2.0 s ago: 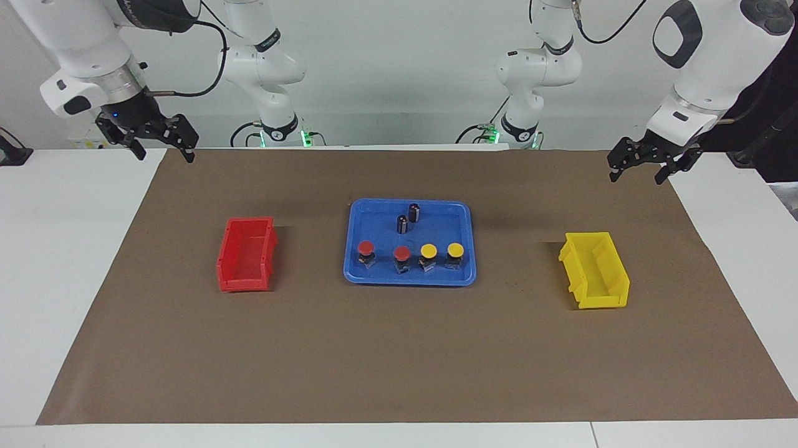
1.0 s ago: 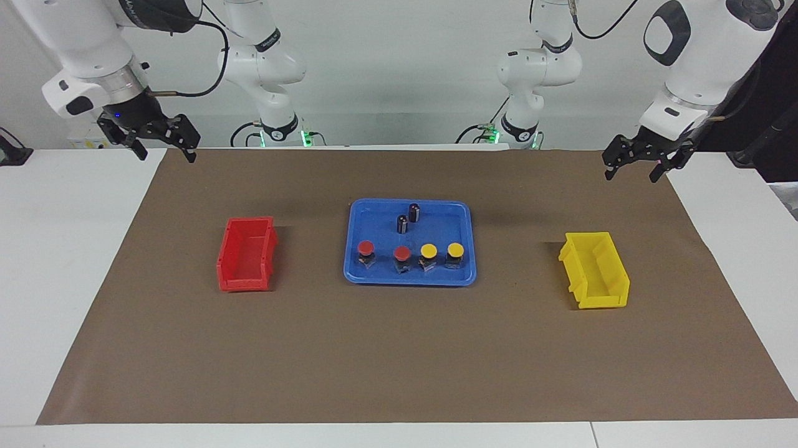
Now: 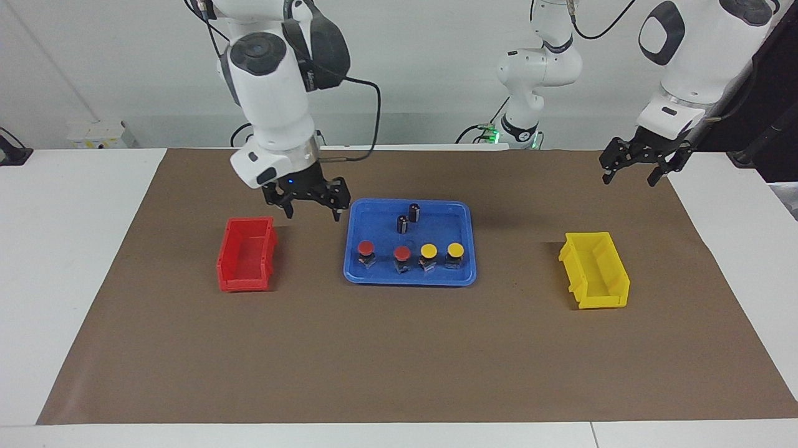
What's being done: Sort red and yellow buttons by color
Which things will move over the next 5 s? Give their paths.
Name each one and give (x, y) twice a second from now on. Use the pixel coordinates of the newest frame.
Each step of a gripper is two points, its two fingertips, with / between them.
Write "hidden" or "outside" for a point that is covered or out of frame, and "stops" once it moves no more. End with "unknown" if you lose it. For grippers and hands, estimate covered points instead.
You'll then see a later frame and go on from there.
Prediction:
red button: (365, 254) (365, 254) (365, 254) (365, 254) (340, 249) (251, 233) (246, 234) (248, 237) stops
yellow button: (454, 255) (454, 255) (454, 255) (454, 255) (454, 255) (454, 255) (454, 255) (454, 255) (454, 255) (458, 254) (507, 241)
robot's left gripper: (609, 181)/(651, 183) (614, 181)/(656, 182) (614, 181)/(656, 182) (606, 179)/(647, 180) (610, 179)/(651, 180) (543, 203)/(581, 201) (469, 237)/(499, 236) (447, 249)/(475, 248) (442, 251)/(469, 249) (448, 253)/(463, 251) (500, 235)/(516, 232)
robot's right gripper: (291, 215)/(334, 218) (342, 253)/(379, 254) (349, 257)/(379, 258) (352, 255)/(377, 256) (354, 254)/(370, 255) (241, 231)/(259, 229) (228, 241)/(245, 239) (240, 239)/(255, 237) (235, 239)/(257, 236) (218, 220)/(249, 216) (244, 200)/(279, 196)

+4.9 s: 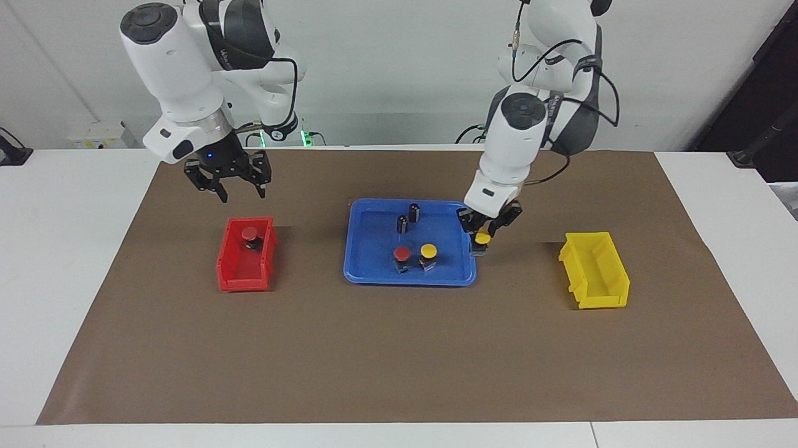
red button: (401, 259) (401, 259) (401, 259) (401, 259) (401, 259) (395, 259) (307, 244) (259, 241) (252, 248) (244, 256) (244, 262)
yellow button: (480, 243) (589, 235) (607, 244) (599, 251) (594, 254) stops
robot's left gripper: (473, 239)/(489, 236) (591, 228)/(608, 225) (607, 237)/(623, 236) (597, 245)/(612, 243) (589, 251)/(603, 249) (589, 251)/(604, 250) (593, 247)/(614, 245) (591, 217)/(629, 214) (455, 235)/(490, 233) (416, 250)/(450, 248) (417, 256)/(440, 253)
robot's right gripper: (226, 199)/(261, 195) (340, 227)/(374, 227) (381, 252)/(410, 252) (385, 255)/(411, 254) (388, 257)/(411, 256) (392, 258)/(407, 258) (304, 241)/(323, 241) (220, 241)/(238, 239) (233, 248)/(249, 246) stops

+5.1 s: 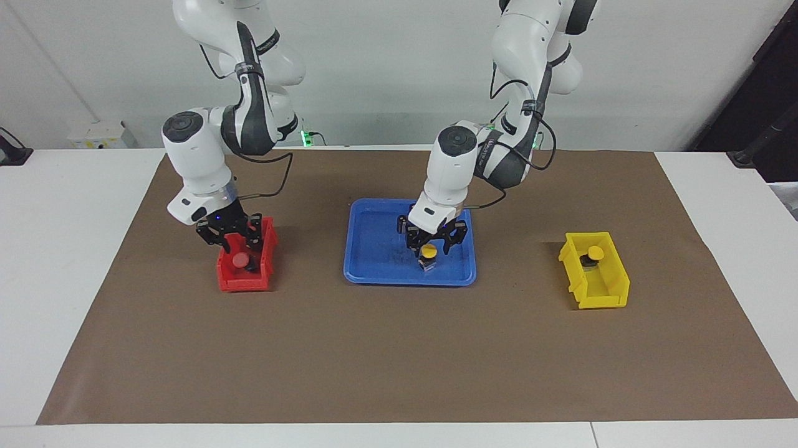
yellow button: (428, 256) (467, 254) (596, 262) (624, 260) (617, 267) (608, 274) (600, 282) stops
robot's left gripper: (418, 256)/(436, 254) (452, 253)/(467, 250) (598, 258)/(614, 256) (625, 254)/(641, 255) (615, 259)/(632, 263) (605, 272)/(622, 275) (598, 279)/(614, 283) (591, 280)/(607, 284) (592, 280)/(608, 284) (595, 280)/(612, 284) (594, 279)/(615, 284)
robot's right gripper: (223, 247)/(253, 243) (187, 200)/(232, 196) (164, 162)/(211, 162) (137, 157)/(182, 160) stops

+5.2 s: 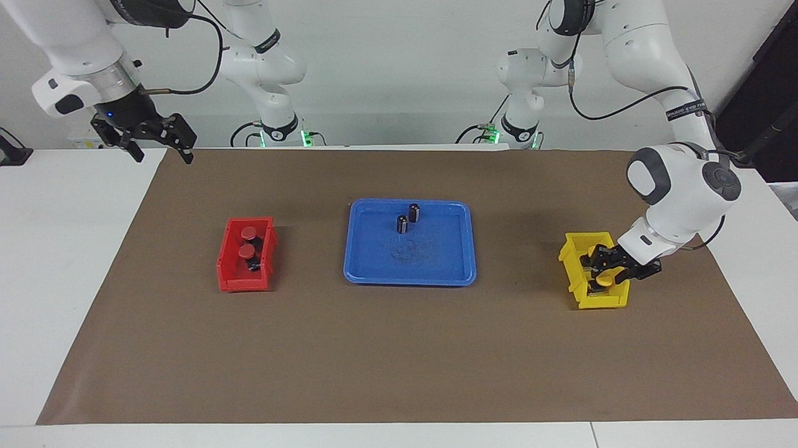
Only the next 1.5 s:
robot's left gripper: (594, 277)/(616, 282) (612, 244)/(651, 252) (633, 170)/(673, 174) (647, 137)/(689, 135)

